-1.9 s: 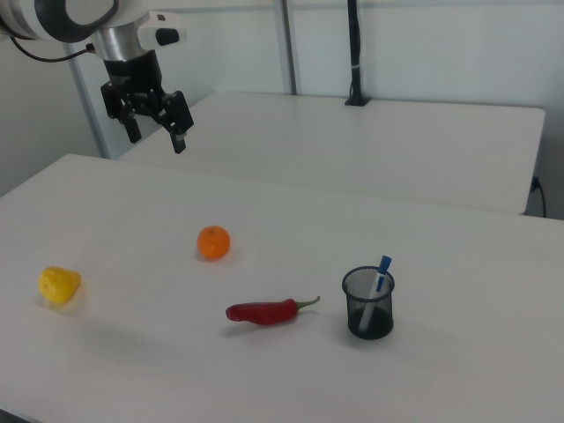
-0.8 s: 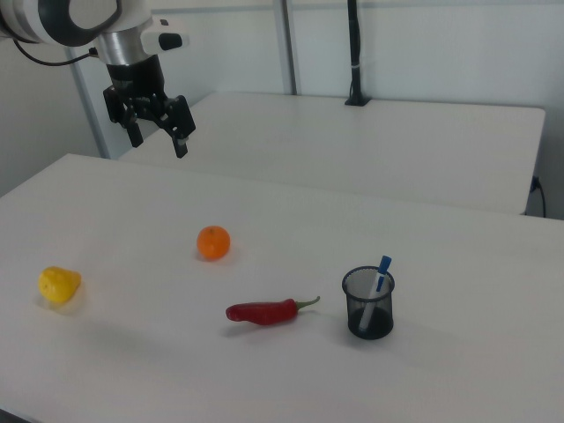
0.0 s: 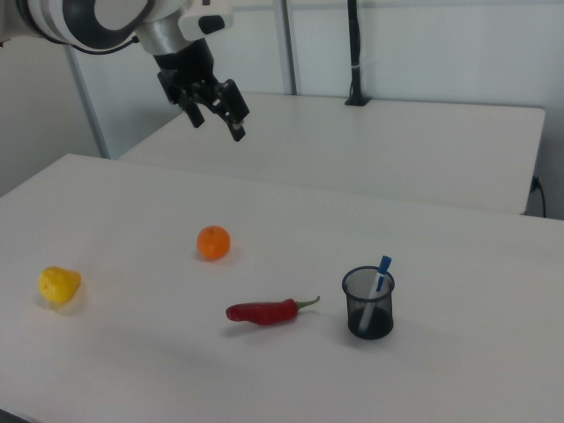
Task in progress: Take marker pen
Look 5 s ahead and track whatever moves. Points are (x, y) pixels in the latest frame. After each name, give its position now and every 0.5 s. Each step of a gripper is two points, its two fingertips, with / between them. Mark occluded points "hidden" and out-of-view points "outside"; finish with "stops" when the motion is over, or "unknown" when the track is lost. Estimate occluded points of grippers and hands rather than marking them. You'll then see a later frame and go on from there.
blue and white marker pen: (375, 295) (375, 295) (375, 295) (375, 295) (375, 295) (375, 295) (375, 295) (376, 294) (378, 293) (380, 291) (381, 264)
gripper: (240, 137)/(203, 125) (304, 156)/(270, 143) (347, 194)/(320, 182) (373, 223)/(351, 211) (384, 240)/(363, 228) (389, 251)/(368, 240) (399, 264)/(377, 254) (398, 271)/(381, 264) (393, 270)/(387, 267) (394, 268)/(387, 266) (396, 238)/(389, 235)

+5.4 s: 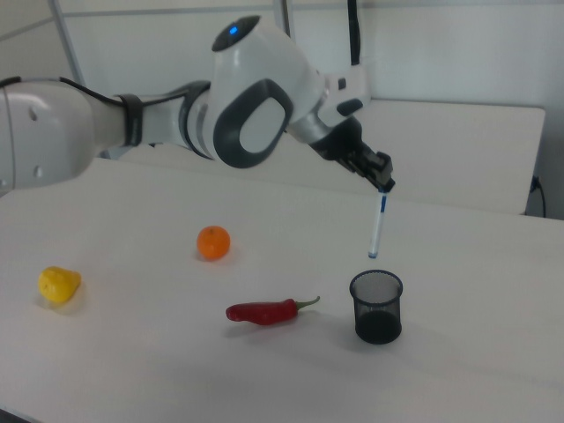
blue and white marker pen: (379, 219) (305, 173) (242, 182) (180, 194) (151, 213) (150, 237) (149, 262) (150, 273) (147, 273) stops
gripper: (390, 185)/(383, 183) (322, 141)/(315, 138) (232, 137)/(225, 135) (182, 157)/(176, 154) (162, 189)/(156, 186) (159, 225)/(153, 223) (167, 245)/(161, 243) (170, 256)/(162, 254) (180, 250)/(152, 246) (169, 221)/(139, 216) (149, 189)/(120, 180)

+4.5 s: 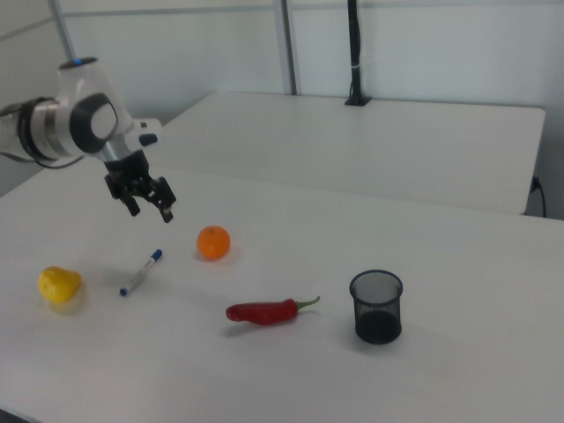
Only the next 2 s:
gripper: (169, 222)/(139, 216) (149, 190)/(120, 180) (147, 170)/(120, 156) (165, 157)/(130, 141) (199, 161)/(159, 149)

